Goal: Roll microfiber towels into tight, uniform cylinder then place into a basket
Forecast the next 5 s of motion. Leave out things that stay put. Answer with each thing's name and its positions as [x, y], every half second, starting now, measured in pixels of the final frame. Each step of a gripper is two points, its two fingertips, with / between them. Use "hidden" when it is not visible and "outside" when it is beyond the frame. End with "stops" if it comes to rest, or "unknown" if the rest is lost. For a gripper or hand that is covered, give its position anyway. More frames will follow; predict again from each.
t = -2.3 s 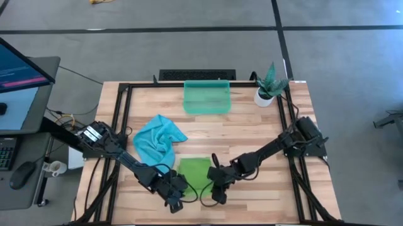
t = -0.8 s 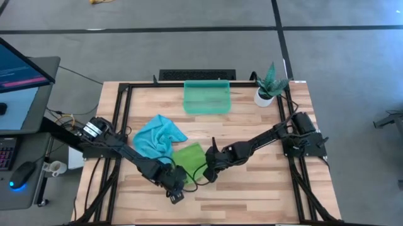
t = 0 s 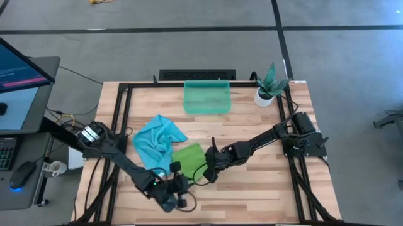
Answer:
robot's left gripper: [194, 180]/[195, 183] [190, 175]/[191, 178] [183, 179]/[184, 181] [194, 184]/[194, 187] [189, 176]/[190, 179] stops
robot's right gripper: [209, 169]/[210, 169] [209, 169]/[210, 169] [209, 169]/[209, 169] [209, 169]/[209, 169] [209, 170]/[209, 169] [210, 174]/[211, 172] [209, 173]/[211, 168] [205, 180]/[205, 174] [203, 173]/[204, 168] [207, 179]/[207, 176] [209, 184]/[210, 181]

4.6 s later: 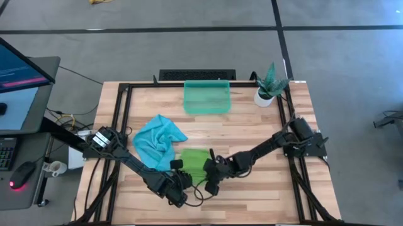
robot's right gripper: [208, 182]/[209, 179] [211, 182]/[212, 180] [218, 182]/[218, 178] [215, 185]/[213, 180] [211, 184]/[209, 175] [211, 181]/[210, 171] [211, 178]/[211, 172] [211, 176]/[211, 173] [211, 176]/[211, 173] [211, 176]/[211, 174] [212, 180]/[212, 178]

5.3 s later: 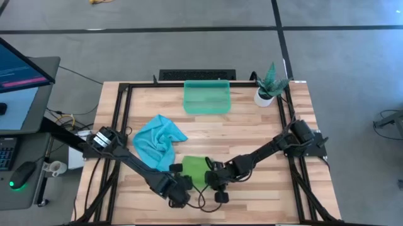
robot's left gripper: [181, 185]/[181, 186] [176, 190]/[176, 191] [181, 185]/[181, 185] [182, 185]/[182, 185] [183, 184]/[183, 184] [182, 185]/[183, 185] [185, 190]/[185, 190] [184, 188]/[184, 189] [178, 184]/[179, 187] [192, 199]/[192, 202] [193, 188]/[193, 192]
robot's right gripper: [214, 192]/[213, 190] [216, 200]/[216, 199] [211, 189]/[210, 187] [208, 184]/[205, 175] [208, 187]/[205, 178] [208, 189]/[208, 188] [215, 198]/[215, 198] [213, 192]/[213, 192] stops

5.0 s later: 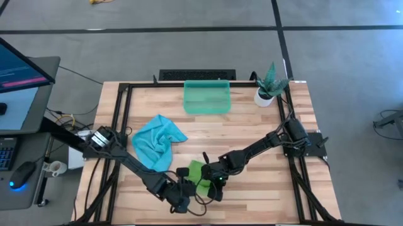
robot's left gripper: [193, 188]/[193, 192] [191, 188]/[191, 192] [188, 179]/[188, 182] [186, 180]/[187, 182] [186, 180]/[187, 182] [186, 180]/[187, 182] [187, 180]/[187, 182] [187, 179]/[188, 181] stops
robot's right gripper: [213, 194]/[213, 193] [213, 194]/[213, 194] [213, 194]/[213, 194] [213, 195]/[213, 193] [214, 194]/[215, 189] [222, 183]/[221, 177] [211, 200]/[209, 192] [208, 192]/[207, 185] [209, 183]/[209, 178] [213, 178]/[213, 174] [213, 178]/[213, 174]

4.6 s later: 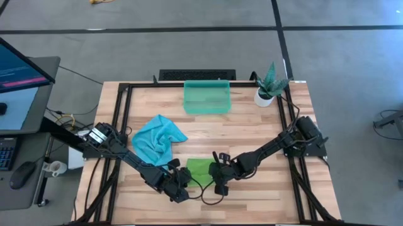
robot's left gripper: [188, 178]/[189, 180] [188, 175]/[189, 180] [190, 175]/[191, 181] [200, 178]/[201, 184] [196, 176]/[197, 181] [191, 175]/[192, 180] [191, 175]/[192, 180] [191, 175]/[192, 180] [191, 173]/[192, 178] [192, 170]/[194, 175] [192, 170]/[194, 175]
robot's right gripper: [213, 178]/[214, 174] [213, 178]/[213, 174] [213, 178]/[213, 174] [213, 178]/[213, 174] [212, 178]/[213, 174] [212, 178]/[213, 174] [212, 179]/[213, 174] [215, 179]/[216, 174] [223, 181]/[223, 176] [219, 183]/[218, 178] [214, 181]/[212, 171]

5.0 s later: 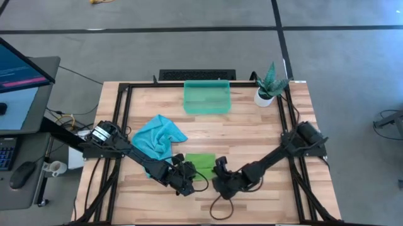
green microfiber towel: [200, 167] [200, 167] [199, 167] [199, 167] [199, 167] [198, 167] [198, 165] [197, 169] [197, 175] [198, 186] [197, 182]
robot's left gripper: [192, 170]/[194, 175] [192, 171]/[193, 176] [191, 168]/[194, 176] [192, 168]/[194, 176] [193, 177]/[193, 187] [188, 174]/[188, 183] [186, 169]/[187, 177] [185, 167]/[186, 174] [184, 187]/[184, 188] [182, 197]/[182, 198] [182, 197]/[182, 197]
robot's right gripper: [214, 181]/[212, 171] [212, 175]/[212, 167] [211, 172]/[212, 170] [212, 172]/[212, 171] [211, 172]/[211, 171] [211, 172]/[211, 171] [211, 173]/[211, 171] [211, 174]/[211, 173] [212, 187]/[212, 186] [212, 195]/[212, 194] [206, 180]/[206, 180]

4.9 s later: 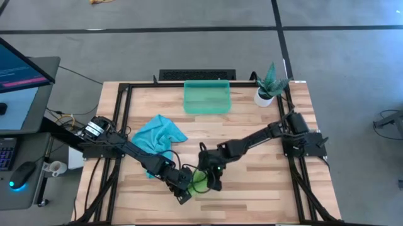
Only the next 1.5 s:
robot's right gripper: [208, 184]/[208, 183] [205, 173]/[205, 173] [214, 196]/[214, 195] [213, 192]/[213, 191]

